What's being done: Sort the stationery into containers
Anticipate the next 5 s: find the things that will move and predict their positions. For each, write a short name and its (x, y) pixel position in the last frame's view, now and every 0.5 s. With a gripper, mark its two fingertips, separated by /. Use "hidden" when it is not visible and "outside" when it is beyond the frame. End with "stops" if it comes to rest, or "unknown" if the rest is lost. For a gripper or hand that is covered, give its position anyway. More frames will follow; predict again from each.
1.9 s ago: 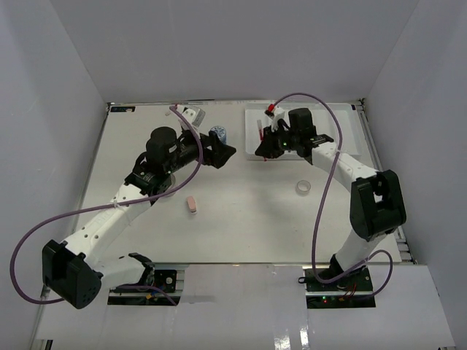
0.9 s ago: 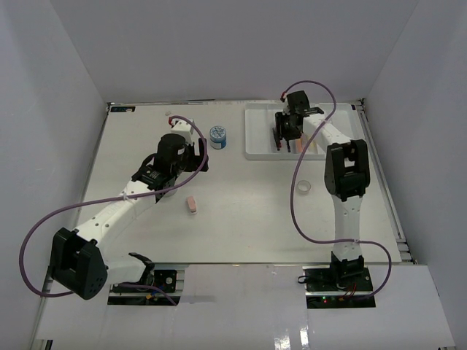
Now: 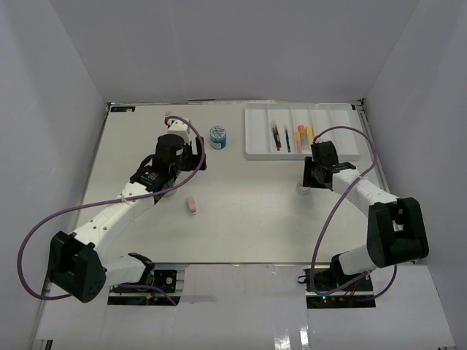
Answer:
small clear tape roll: (304, 187) (302, 185) (319, 157) (344, 142) (348, 145) (348, 147) hidden (348, 147) stops
large tape roll: (166, 184) (166, 184) (166, 184) (166, 184) (166, 184) (166, 184) (166, 184) (166, 184) (167, 181) (184, 181) (211, 175)
robot's left gripper: (180, 154)/(204, 155) (180, 154)/(204, 155) (180, 154)/(204, 155) (180, 154)/(204, 155) (180, 155)/(204, 156) (179, 158)/(202, 159) (145, 166)/(168, 160) (145, 182)/(162, 174) (153, 183)/(158, 181) (167, 183)/(167, 183) (199, 174)/(199, 174)
robot's right gripper: (306, 183)/(316, 184) (307, 184)/(310, 184) (316, 168)/(317, 168) (353, 142)/(354, 142) (352, 146)/(355, 147) (350, 132)/(361, 136) (292, 144)/(314, 144) (279, 165)/(298, 162) (278, 163)/(297, 160) (268, 170)/(286, 164) (242, 171)/(261, 163)

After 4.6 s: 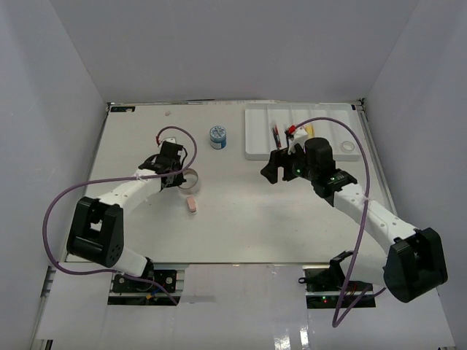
large tape roll: (188, 181) (219, 173) hidden hidden (253, 166) (321, 120) (344, 118) (345, 122) (345, 129) stops
robot's left gripper: (176, 181)/(176, 181) (207, 172)/(207, 172) (219, 173)/(219, 173) (223, 172)/(223, 172) (213, 168)/(236, 170) (180, 166)/(204, 165) (176, 167)/(200, 167) (176, 168)/(200, 169) (177, 169)/(200, 170) (176, 169)/(200, 169) (157, 158)/(182, 155)
robot's right gripper: (261, 171)/(279, 164) (236, 172)/(256, 164) (233, 172)/(251, 167) (243, 174)/(244, 174) (260, 165)/(260, 165) (331, 123)/(332, 123) (355, 122)/(356, 122) (355, 128)/(356, 128) (343, 127)/(355, 133) (342, 113)/(363, 120) (254, 150)/(274, 145)

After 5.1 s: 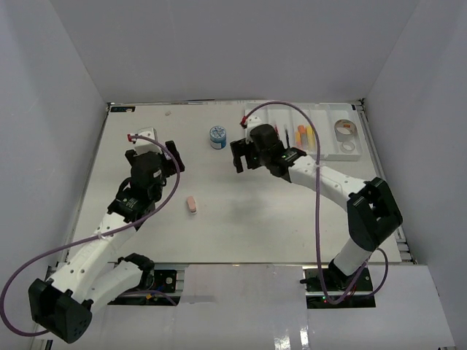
pink eraser: (192, 205) (192, 205) (192, 205) (192, 205) hidden hidden hidden hidden (323, 136) hidden (323, 136)
robot's left gripper: (151, 157)/(177, 152) (137, 156)/(163, 147) (133, 155)/(159, 146) (135, 154)/(160, 146) (139, 154)/(165, 147) (149, 158)/(174, 152) (151, 158)/(175, 153) (154, 159)/(178, 155) (160, 160)/(184, 157) (181, 153)/(203, 153) (201, 135)/(222, 139)
robot's right gripper: (235, 162)/(255, 154) (188, 191)/(206, 179) (181, 206)/(198, 193) (192, 207)/(198, 202) (221, 189)/(226, 185) (305, 137)/(311, 135) (319, 132)/(325, 131) (317, 135)/(331, 133) (307, 115)/(330, 110) (282, 143)/(305, 137) (282, 168)/(302, 162)

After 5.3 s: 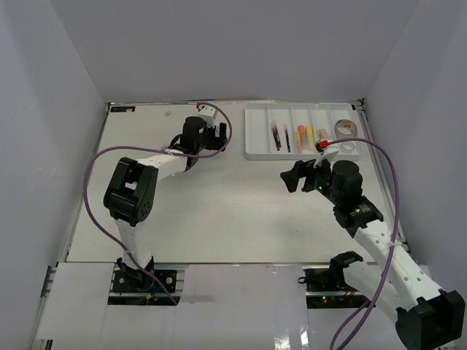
blue patterned jar: (217, 137) (218, 133) (225, 124) (233, 116) (249, 116) (253, 119) stops
blue patterned jar: hidden hidden hidden hidden hidden (169, 155) (169, 155) hidden (169, 155) (169, 155) (184, 150)
robot's left gripper: (206, 134)/(225, 138) (209, 131)/(228, 135) (214, 129)/(229, 133) (229, 107)/(242, 114) (245, 107)/(257, 115) (252, 107)/(264, 114) (249, 110)/(264, 119) (228, 92)/(249, 97) (160, 142)/(182, 136) (157, 158)/(177, 151) (163, 154)/(179, 150)
robot's right gripper: (281, 173)/(301, 167) (282, 176)/(302, 169) (281, 178)/(301, 171) (281, 179)/(300, 173) (279, 183)/(299, 177) stops

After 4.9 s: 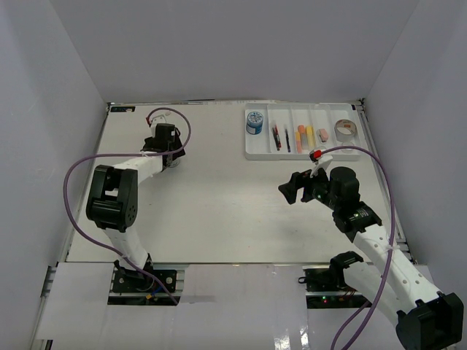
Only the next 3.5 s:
blue patterned jar: (170, 155) (217, 137) (248, 134) (256, 140) stops
robot's left gripper: (161, 155)/(177, 150) (200, 138)/(217, 139) (244, 124)/(260, 128) (248, 134)/(264, 139) (245, 127)/(265, 132) (179, 128)/(206, 128) (128, 164)/(155, 158) (129, 177)/(154, 169)
robot's right gripper: (279, 186)/(298, 178) (279, 186)/(298, 178) (280, 187)/(299, 179) (281, 188)/(300, 180) (287, 184)/(308, 178) (317, 164)/(344, 161) (340, 169)/(371, 168) (337, 172)/(367, 171)

